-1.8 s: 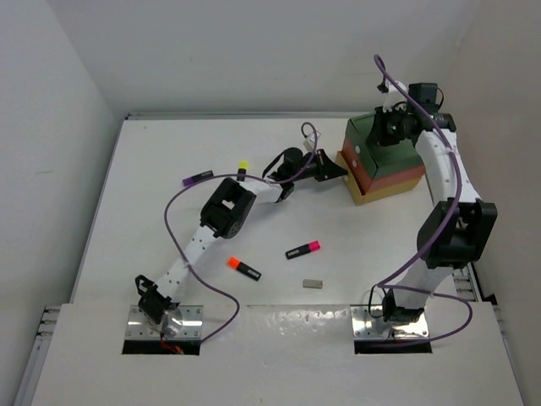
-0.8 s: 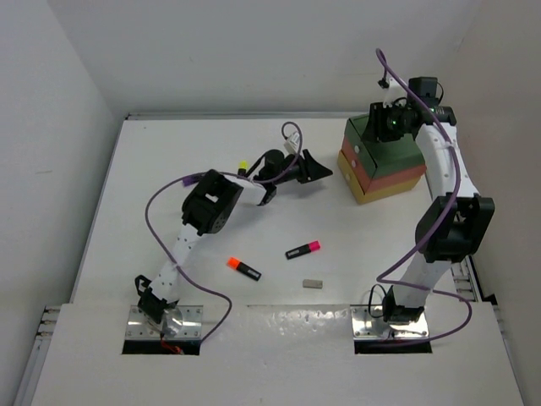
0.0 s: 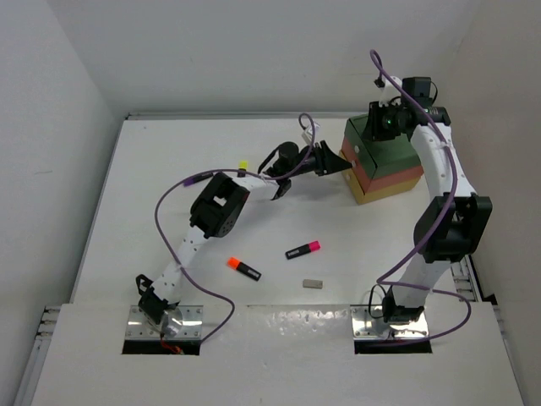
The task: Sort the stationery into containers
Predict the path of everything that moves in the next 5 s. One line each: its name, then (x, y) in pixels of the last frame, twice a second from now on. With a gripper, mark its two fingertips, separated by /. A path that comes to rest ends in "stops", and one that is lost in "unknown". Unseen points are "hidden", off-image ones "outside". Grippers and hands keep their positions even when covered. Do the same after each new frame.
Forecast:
red drawer: (380, 161) (380, 161) (380, 161) (380, 161) (380, 161) (378, 161) (369, 163) (356, 166) (348, 167) (344, 169) (342, 169)
robot's left gripper: (347, 166)/(352, 165) (351, 166)/(356, 165) (352, 167)/(357, 165) (354, 165)/(358, 164) (355, 164)/(358, 164) (353, 166)/(356, 165) (343, 168)/(345, 167) (328, 173)/(330, 172) (322, 176)/(324, 175) (317, 177)/(319, 176) (312, 182)/(320, 178)

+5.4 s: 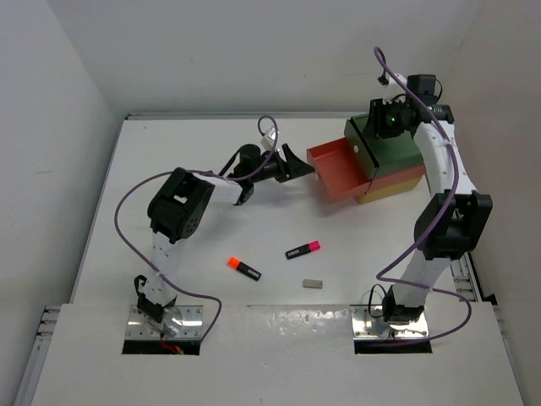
purple-capped highlighter: (198, 178) hidden (198, 178) (198, 178) (198, 178) (206, 183) (233, 193) (261, 203) (267, 209) (287, 191) (315, 170)
robot's left gripper: (305, 172)/(314, 169) (271, 139)/(286, 141) (187, 162)/(206, 169) (186, 169)/(201, 178) (189, 177)/(197, 183) (196, 187)/(202, 190) (240, 189)/(245, 192) (257, 208)/(260, 211) (263, 213)/(266, 216) (256, 199)/(265, 208) (219, 148)/(238, 154)
robot's right gripper: (365, 134)/(374, 133) (369, 125)/(382, 124) (350, 171)/(364, 165) (346, 175)/(359, 169) (345, 178)/(358, 171) (329, 181)/(339, 173) (298, 195)/(302, 176) (275, 210)/(272, 196) (273, 214)/(268, 204) (275, 205)/(275, 203) (330, 152)/(332, 150)

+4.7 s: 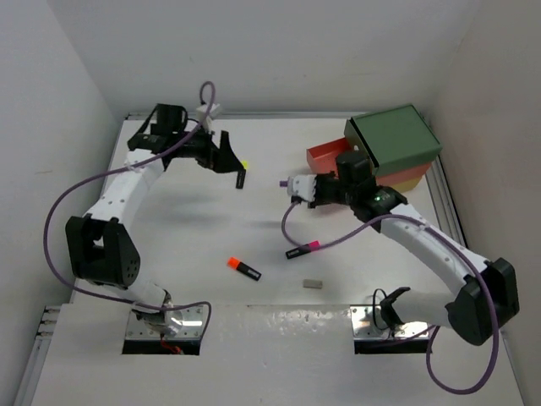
purple-capped highlighter: (297, 183) (332, 159) (330, 170) (323, 176) stops
yellow-capped highlighter: (242, 174) (242, 174) (242, 174) (242, 174) (242, 174) (242, 175) (243, 176) (249, 161) (260, 140) (266, 148) (293, 146)
robot's left gripper: (229, 160)/(245, 168) (218, 155)/(238, 160) (220, 164)/(241, 169) (235, 177)/(251, 182) (244, 170)/(255, 173) (239, 166)/(252, 169) (242, 170)/(248, 171) (248, 144)/(255, 143) (260, 131)/(266, 129) (265, 138)/(271, 136) (232, 136)/(253, 128)
robot's right gripper: (301, 185)/(301, 182) (335, 163)/(337, 162) (333, 171)/(337, 169) (326, 160)/(337, 156) (327, 153)/(338, 149) (327, 159)/(338, 154) (323, 161)/(334, 157) (297, 165)/(308, 162) (262, 149)/(278, 147) (259, 152)/(267, 151) (287, 150)/(289, 149)

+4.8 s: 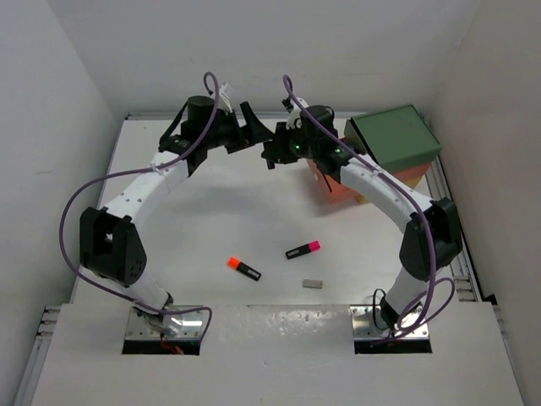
yellow-capped highlighter: (270, 149) (328, 141) (335, 167) (336, 174) (336, 176) hidden hidden hidden hidden (336, 176) (335, 176)
orange-capped highlighter: (244, 269) (244, 269) (244, 269) (244, 269) (244, 269) hidden hidden (283, 225) (301, 193) (326, 159) (340, 151)
robot's left gripper: (254, 141)/(272, 134) (231, 148)/(256, 159) (233, 208)/(236, 233) (236, 243)/(226, 265) (242, 255)/(234, 272) (240, 261)/(236, 269) (261, 227)/(258, 236) (274, 221)/(272, 231) (276, 214)/(274, 224) (254, 178)/(260, 208) (249, 174)/(262, 198)
robot's right gripper: (265, 152)/(267, 152) (326, 147)/(328, 146) (334, 174)/(337, 173) (326, 164)/(338, 158) (324, 157)/(338, 151) (312, 180)/(325, 176) (289, 223)/(296, 220) (279, 224)/(283, 223) (278, 225)/(280, 226) (314, 168)/(317, 168) (334, 156)/(337, 155)

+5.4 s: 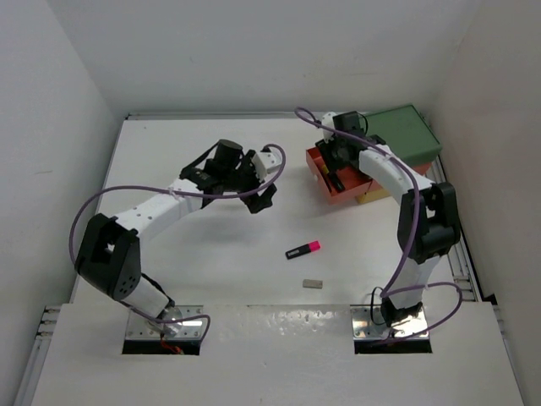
pink-capped highlighter: (303, 250) (303, 250) (304, 251) (293, 220) (280, 178) (282, 173) (286, 172) (315, 150) (333, 151) (333, 165) (333, 165)
robot's left gripper: (260, 181)/(272, 204) (286, 222)/(292, 241) (299, 243)/(304, 262) (294, 244)/(296, 251) (279, 174)/(284, 178) (282, 170)/(287, 173) (282, 168)/(287, 171) (268, 155)/(287, 169) (267, 162)/(288, 176) (269, 166)/(287, 173) (296, 184)/(296, 184)
robot's right gripper: (330, 166)/(341, 160) (343, 151)/(354, 150) (353, 169)/(361, 171) (352, 169)/(360, 171) (312, 167)/(322, 170) (291, 150)/(301, 155) (285, 159)/(287, 160) (316, 136)/(319, 136) (328, 143)/(331, 141) (326, 143)/(334, 138) (379, 98)/(380, 98)

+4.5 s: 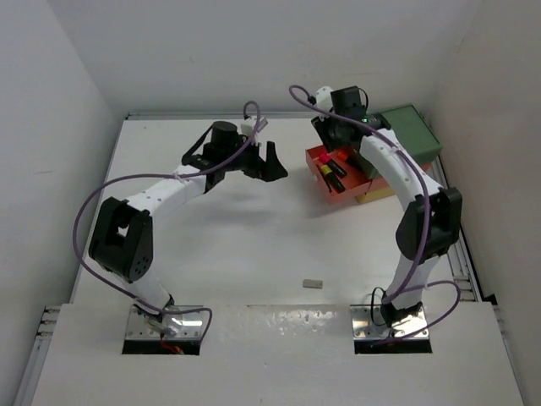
red drawer: (342, 169) (342, 169) (342, 169) (350, 167) (367, 164) (381, 161) stops
yellow-capped highlighter: (332, 178) (331, 179) (330, 179) (337, 175) (353, 170) hidden hidden hidden hidden hidden hidden
robot's left gripper: (269, 166)/(287, 173) (296, 184)/(296, 184) (308, 173)/(308, 173) (321, 172)/(321, 172) (343, 173)/(343, 173) (357, 170)/(357, 170) (357, 173)/(358, 173) (340, 173)/(345, 172) (341, 153)/(348, 151) (347, 149)/(354, 147) (357, 152)/(363, 151)
robot's right gripper: (326, 143)/(334, 138) (379, 98)/(380, 98) (383, 124)/(384, 124) (381, 133)/(381, 133) (378, 139)/(379, 139) (377, 144)/(377, 144) (376, 146)/(377, 146) (376, 145)/(376, 145) (373, 145)/(373, 145) stops

